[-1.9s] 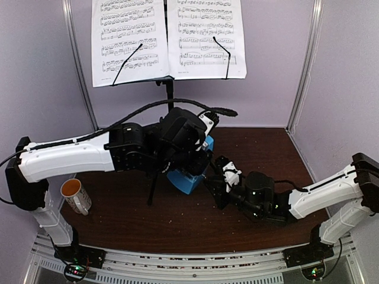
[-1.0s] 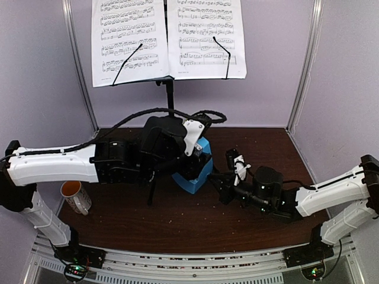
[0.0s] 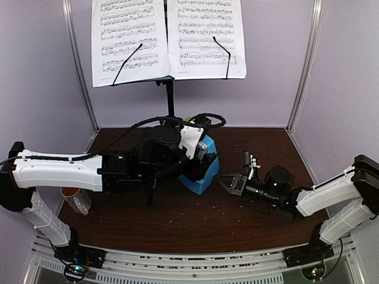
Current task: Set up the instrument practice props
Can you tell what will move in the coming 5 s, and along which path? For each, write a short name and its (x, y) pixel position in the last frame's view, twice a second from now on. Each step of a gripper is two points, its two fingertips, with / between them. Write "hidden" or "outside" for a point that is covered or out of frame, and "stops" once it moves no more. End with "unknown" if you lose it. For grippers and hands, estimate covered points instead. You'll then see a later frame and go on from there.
blue metronome: (200, 167) (198, 176) (211, 191) stops
clear plastic metronome cover: (198, 160) (198, 169) (210, 184) (210, 186) (210, 186) (210, 186) (210, 186) (208, 187) (205, 188) (200, 187) (170, 201)
left gripper: (217, 156)/(197, 149) (214, 166)/(196, 159) (226, 182)/(208, 174) (223, 182)/(208, 176) (218, 180)/(207, 176) (219, 179)/(208, 173) (218, 179)/(209, 173) (215, 180)/(206, 174) (212, 181)/(204, 176) (208, 180)/(198, 176) (179, 191)/(171, 186)
right gripper: (217, 179)/(217, 176) (224, 186)/(226, 181) (234, 181)/(235, 177) (230, 169)/(231, 166) (222, 167)/(223, 163) (217, 169)/(218, 165) (216, 170)/(217, 166) (214, 171)/(216, 167) (212, 172)/(215, 168) (216, 166)/(218, 163) (216, 166)/(217, 163)

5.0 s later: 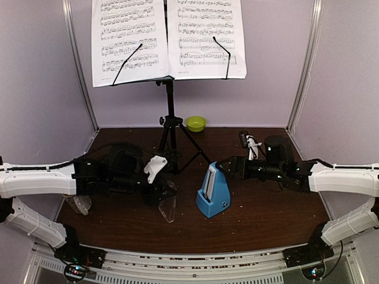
clear plastic metronome cover: (168, 202) (163, 212) (160, 221) (163, 221) stops
left gripper: (176, 192)/(169, 186) (175, 204)/(166, 199) (175, 212)/(165, 210) (183, 208)/(172, 210) (183, 195)/(174, 198) (184, 186)/(177, 189) (192, 189)/(185, 193) (202, 195)/(195, 198) (201, 196)/(194, 199) (203, 191)/(195, 195) (203, 190)/(196, 193)
right gripper: (216, 166)/(217, 163) (218, 168)/(219, 164) (220, 170)/(222, 166) (225, 169)/(226, 165) (236, 191)/(237, 187) (240, 201)/(241, 198) (233, 200)/(234, 197) (226, 197)/(227, 193) (228, 187)/(228, 183) (229, 191)/(229, 188) (224, 189)/(225, 187)

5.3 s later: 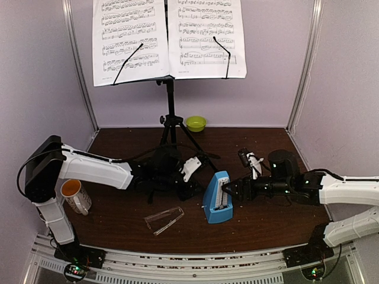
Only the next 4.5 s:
left gripper: (203, 189)/(196, 193) (203, 189)/(196, 193) (203, 189)/(196, 193) (203, 189)/(196, 193) (197, 185)/(190, 189) (178, 173)/(172, 173) (161, 164)/(155, 162) (146, 158)/(139, 154) (132, 170)/(127, 164) (134, 183)/(132, 175)
right gripper: (221, 188)/(223, 186) (224, 188)/(225, 186) (226, 188)/(227, 186) (234, 186)/(235, 183) (246, 181)/(248, 178) (259, 151)/(260, 148) (268, 147)/(270, 144) (277, 154)/(278, 152) (277, 173)/(279, 170) (274, 179)/(276, 177)

